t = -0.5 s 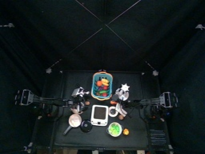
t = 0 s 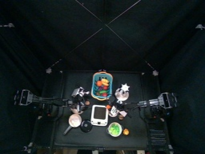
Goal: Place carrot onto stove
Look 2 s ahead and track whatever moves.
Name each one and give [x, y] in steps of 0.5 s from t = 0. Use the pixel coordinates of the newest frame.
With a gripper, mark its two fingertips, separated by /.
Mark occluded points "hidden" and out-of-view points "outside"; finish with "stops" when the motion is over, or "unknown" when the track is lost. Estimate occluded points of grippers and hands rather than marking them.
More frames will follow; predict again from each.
orange toy carrot: [109, 107] [104, 109] stops
robot's left gripper: [90, 101]/[90, 108] [88, 101]/[88, 108] [86, 101]/[86, 108] stops
robot's right gripper: [107, 111]/[110, 108] [102, 112]/[106, 110] [99, 111]/[104, 111] [98, 111]/[102, 113] [99, 112]/[103, 114]

